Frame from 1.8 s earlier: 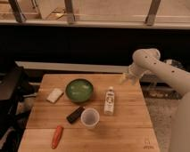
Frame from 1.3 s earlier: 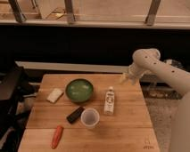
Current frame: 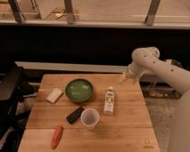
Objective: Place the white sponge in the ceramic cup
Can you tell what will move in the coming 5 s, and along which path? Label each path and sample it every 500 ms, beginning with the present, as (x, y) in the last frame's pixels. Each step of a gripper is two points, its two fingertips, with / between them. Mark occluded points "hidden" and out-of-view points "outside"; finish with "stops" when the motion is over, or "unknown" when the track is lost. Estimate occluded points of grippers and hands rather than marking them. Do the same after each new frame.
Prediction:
robot's right gripper: (119, 83)/(133, 83) (102, 81)/(115, 79) (94, 81)/(107, 80) (91, 82)/(104, 79) (80, 82)/(92, 77) (62, 83)/(73, 76) (60, 83)/(71, 76) (55, 90)/(65, 84) (54, 89)/(64, 83) (52, 91)/(62, 84) (51, 93)/(60, 87)

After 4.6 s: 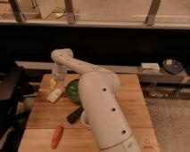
white sponge: (55, 96) (54, 97) (52, 98) (51, 98) (49, 97) (57, 91) (65, 85) (71, 84) (72, 89) (73, 91) (75, 95)
robot's right gripper: (52, 91)/(61, 85) (51, 93)/(60, 87) (53, 95)/(61, 90) (56, 95)/(57, 94) (54, 91)/(55, 91) (59, 86)/(59, 86) (71, 79)/(71, 79) (78, 79)/(79, 79) (80, 86)/(81, 86) (80, 86)/(80, 86) (81, 90)/(82, 90)

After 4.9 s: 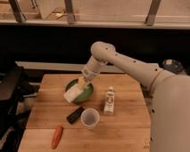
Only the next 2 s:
white sponge: (74, 93) (77, 101) (84, 104) (90, 108) (94, 109)
robot's right gripper: (80, 88)/(81, 88) (84, 96)/(85, 95) (91, 99)/(92, 98) (97, 104)/(102, 102) (97, 108)/(110, 105)

